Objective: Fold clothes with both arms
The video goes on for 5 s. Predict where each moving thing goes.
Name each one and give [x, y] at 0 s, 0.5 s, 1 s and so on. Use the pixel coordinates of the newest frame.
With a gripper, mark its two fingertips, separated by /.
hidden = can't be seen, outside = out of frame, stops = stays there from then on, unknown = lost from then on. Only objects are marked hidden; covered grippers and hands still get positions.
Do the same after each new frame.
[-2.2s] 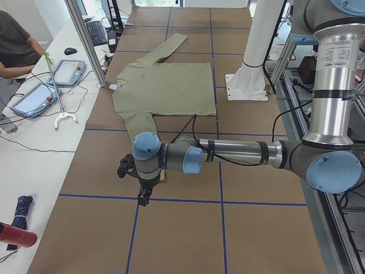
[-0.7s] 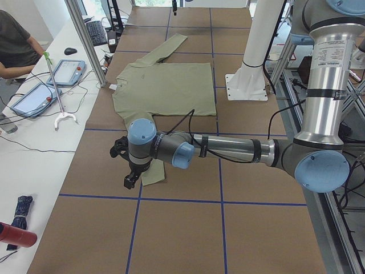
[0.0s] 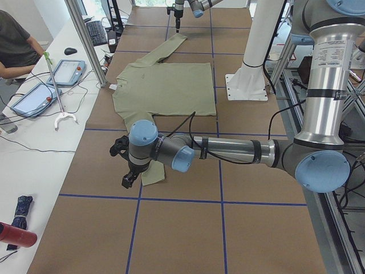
robot's right gripper: [178, 34]/[178, 29] [180, 36]/[179, 31] [180, 37]/[180, 33] [181, 38]/[181, 34] [181, 38]/[181, 35] [180, 37]/[180, 37] [174, 35]/[174, 35] [157, 37]/[157, 37] [147, 55]/[147, 55] [154, 81]/[154, 81] [157, 92]/[156, 91]

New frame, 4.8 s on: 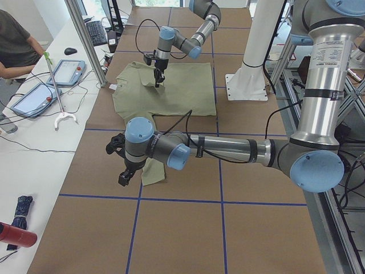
robot's left gripper: [126, 183]/[140, 167] [126, 183]/[140, 167] [129, 179]/[140, 163] [142, 175]/[147, 159] [155, 183]/[154, 167] [153, 187]/[152, 172] [152, 187]/[151, 172] [153, 188]/[152, 174] [153, 185]/[152, 177] [152, 177]/[152, 177] [148, 153]/[148, 153]
robot's right gripper: [157, 88]/[157, 88] [157, 94]/[155, 91] [158, 93]/[155, 86] [158, 74]/[158, 67] [161, 55]/[160, 48] [162, 50]/[161, 43] [163, 49]/[162, 42] [163, 49]/[162, 42] [163, 48]/[162, 41] [163, 47]/[162, 41] [167, 43]/[167, 37]

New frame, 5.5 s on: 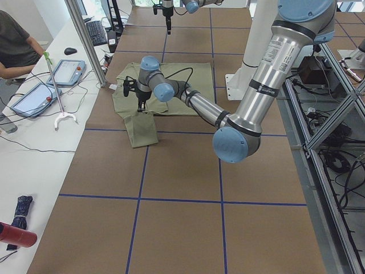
robot's left gripper: [140, 112]/[140, 112] [146, 68]/[146, 68] [159, 51]/[159, 51] [164, 55]/[163, 54] [173, 59]/[171, 49] [172, 68]/[170, 57] [175, 79]/[176, 68] stops
robot's right gripper: [170, 36]/[169, 30] [172, 27]/[171, 22] [173, 25]/[172, 19] [173, 25]/[172, 19] [172, 25]/[172, 20] [175, 31]/[175, 26] [191, 48]/[192, 43] [205, 61]/[205, 55] [208, 67]/[208, 61] stops

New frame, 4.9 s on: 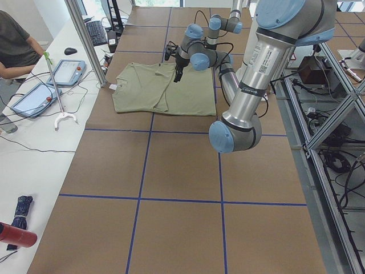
robot's left gripper: [175, 82]/[177, 70] [175, 82]/[177, 71] [177, 90]/[178, 79] [195, 107]/[193, 97] [210, 113]/[207, 103] [217, 116]/[214, 105] [217, 119]/[214, 110] [216, 117]/[213, 110] [214, 116]/[213, 111] [213, 111]/[213, 111] [215, 103]/[215, 102]
robot's right gripper: [209, 68]/[209, 63] [209, 66]/[209, 66] [210, 65]/[210, 65] [210, 64]/[210, 63] [209, 63]/[209, 63] [209, 63]/[209, 62] [208, 62]/[208, 62] [208, 62]/[208, 62] [208, 62]/[208, 62] [208, 62]/[208, 62] [210, 59]/[210, 59]

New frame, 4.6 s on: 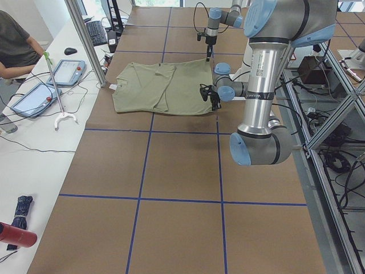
olive green long-sleeve shirt: [165, 88] [167, 85] [176, 84] [184, 83] [177, 85] [170, 86] [167, 86] stops
robot's left gripper: [213, 110]/[213, 110] [217, 99]/[217, 99] [235, 90]/[234, 90] [233, 85]/[233, 85] [201, 85]/[201, 84] [174, 89]/[174, 89] [158, 100]/[158, 100] [151, 106]/[151, 106] [149, 105]/[149, 105] [149, 106]/[149, 104] [149, 108]/[148, 98]
robot's right gripper: [208, 62]/[208, 62] [212, 56]/[212, 56] [224, 45]/[224, 45] [219, 43]/[219, 43] [196, 41]/[196, 41] [174, 47]/[175, 47] [161, 51]/[161, 51] [155, 52]/[156, 52] [154, 51]/[154, 51] [153, 52]/[154, 52] [152, 54]/[157, 50]

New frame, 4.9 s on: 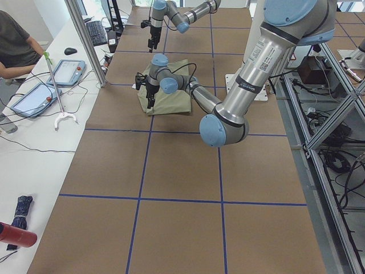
olive green long-sleeve shirt: [165, 88] [165, 88] [165, 88] [165, 88] [165, 88] [175, 83] [186, 77] [189, 76] [192, 75] stops
robot's left gripper: [149, 108]/[148, 99] [149, 105]/[149, 94] [150, 102]/[149, 91] [150, 100]/[149, 89] [150, 99]/[149, 88] [150, 98]/[150, 87] [152, 95]/[151, 83] [153, 93]/[152, 82] [164, 90]/[164, 79] [193, 90]/[189, 79] [203, 94]/[198, 84]
robot's right gripper: [152, 54]/[156, 51] [169, 58]/[172, 54] [180, 63]/[183, 58] [183, 66]/[185, 61] [187, 63]/[187, 62] [196, 59]/[196, 59] [220, 56]/[220, 56] [234, 57]/[234, 56] [222, 54]/[222, 50] [199, 43]/[201, 41] [194, 40]/[196, 38]

